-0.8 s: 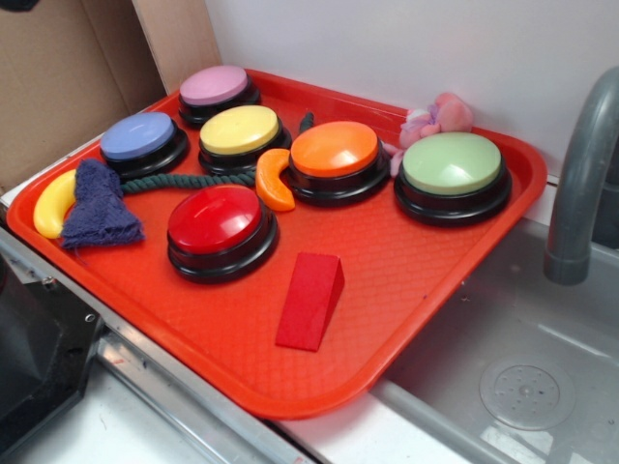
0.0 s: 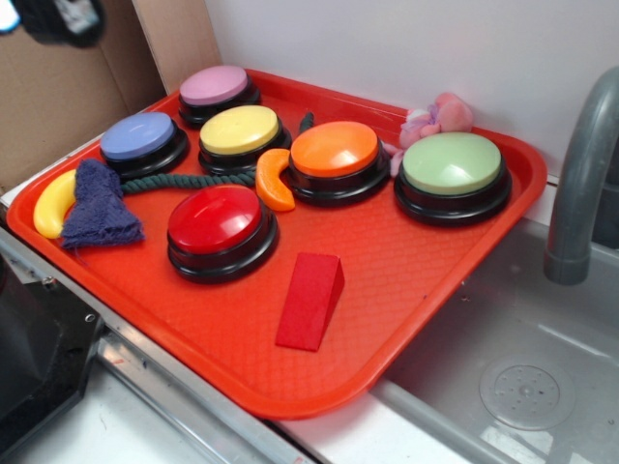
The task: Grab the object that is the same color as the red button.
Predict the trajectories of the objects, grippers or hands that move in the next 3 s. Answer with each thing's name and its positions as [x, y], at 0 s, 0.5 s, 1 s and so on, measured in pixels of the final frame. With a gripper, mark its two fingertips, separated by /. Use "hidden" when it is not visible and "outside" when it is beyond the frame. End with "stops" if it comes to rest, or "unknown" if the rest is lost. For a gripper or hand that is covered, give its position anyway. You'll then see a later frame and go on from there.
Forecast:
red wedge block: [310, 300] [310, 300] [310, 300] [310, 300] [285, 258] [252, 206] [220, 155]
robot's right gripper: [14, 30]/[77, 37] [149, 145]/[236, 139] [247, 231]/[337, 230] [276, 281]/[362, 284] [293, 298]/[367, 298] [292, 292]/[352, 299] [240, 155]/[295, 161]

